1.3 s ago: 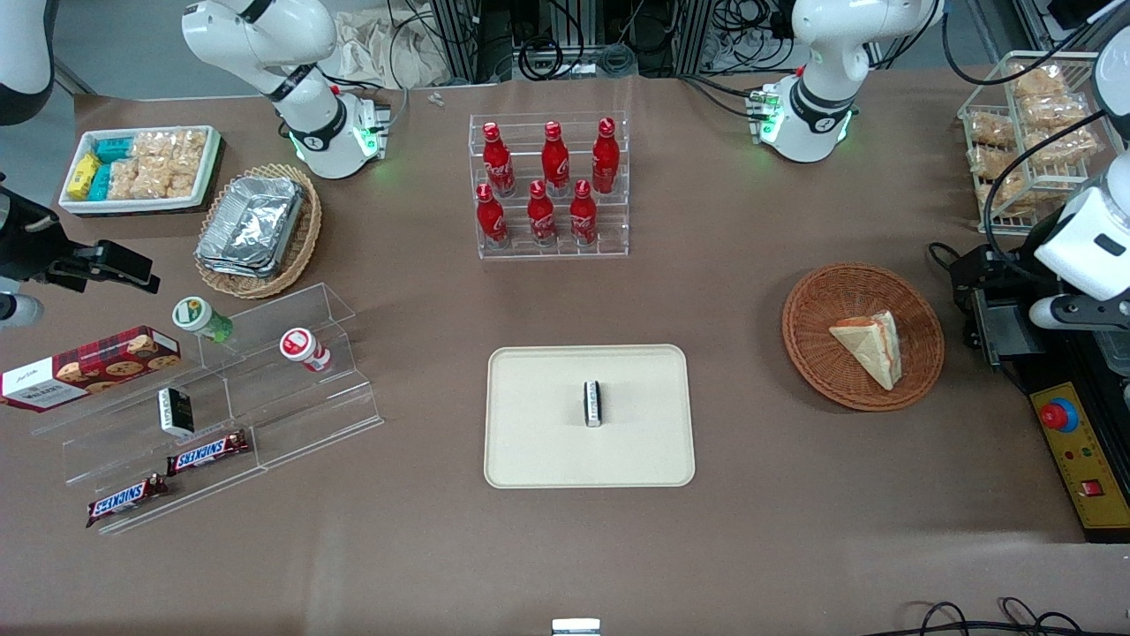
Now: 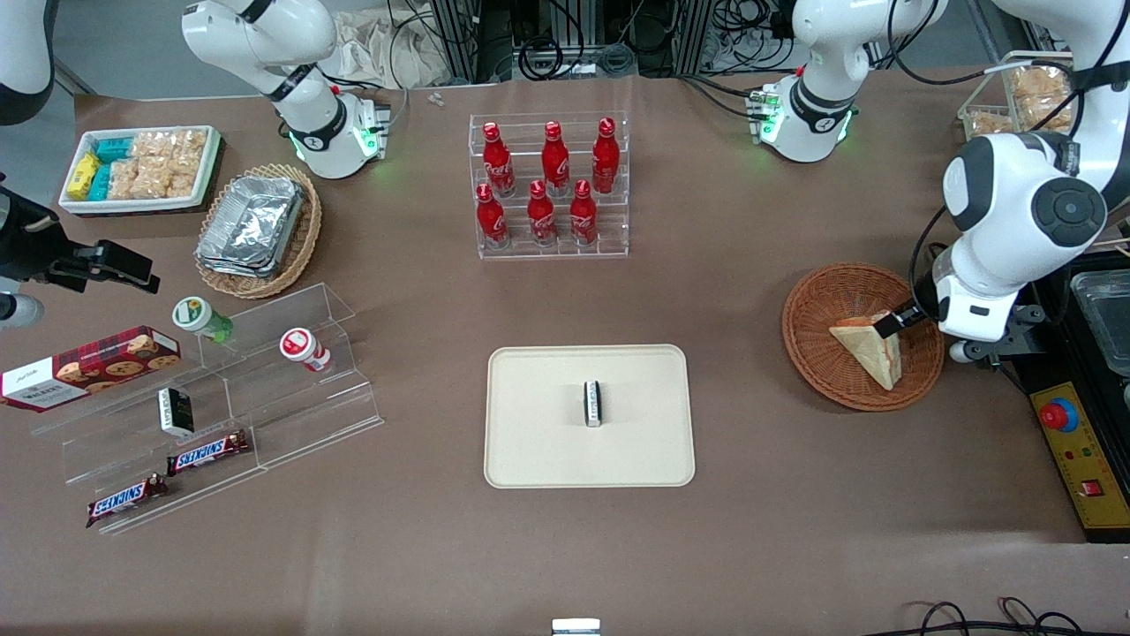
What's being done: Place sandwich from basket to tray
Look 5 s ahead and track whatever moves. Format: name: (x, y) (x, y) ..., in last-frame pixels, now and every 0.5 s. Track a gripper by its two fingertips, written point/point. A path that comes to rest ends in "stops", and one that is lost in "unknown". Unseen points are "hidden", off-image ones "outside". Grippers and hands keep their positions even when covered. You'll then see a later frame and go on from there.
triangular wrapped sandwich: (870, 345) (870, 345) (870, 345) (870, 345) (870, 345) (870, 346) (912, 311) (825, 315) (712, 360) (669, 407) (665, 418)
gripper: (883, 333)/(925, 307) (876, 351)/(911, 322) (871, 354)/(905, 324) (865, 358)/(899, 329) (859, 359)/(890, 331) (864, 351)/(876, 341) (913, 310)/(922, 304) (829, 283)/(841, 281) (699, 347)/(710, 346) (658, 392)/(667, 391) (661, 406)/(670, 406)

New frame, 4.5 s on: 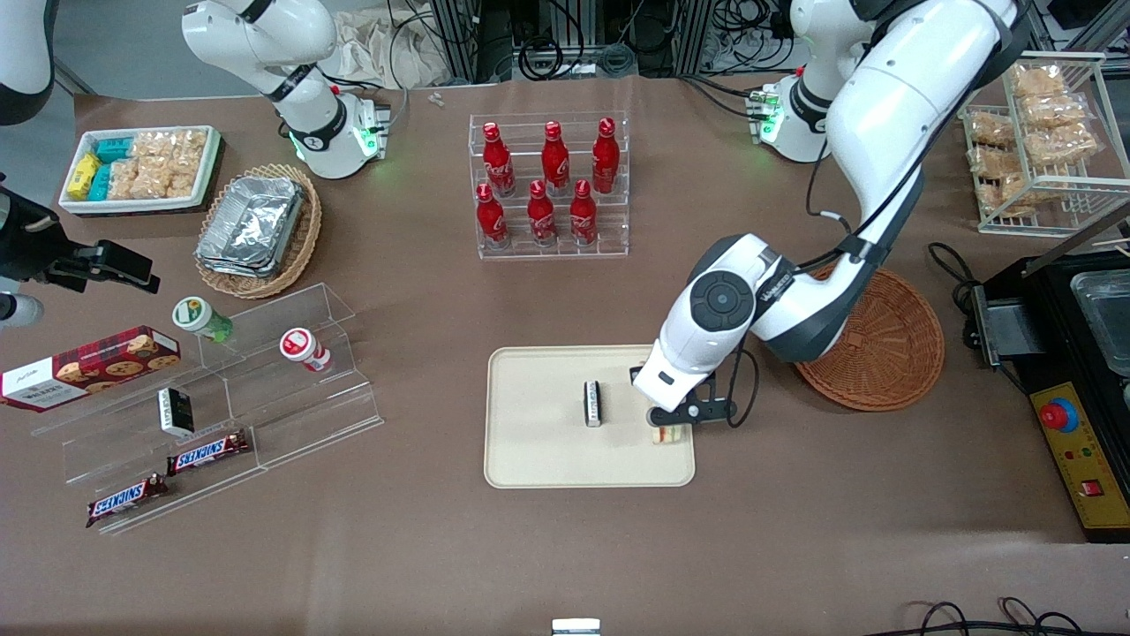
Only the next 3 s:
gripper: (656, 390)/(665, 389) (662, 406)/(672, 405) (647, 409)/(663, 409) (642, 412)/(691, 411) (745, 382)/(807, 374) (839, 306)/(914, 301) (853, 272)/(929, 272)

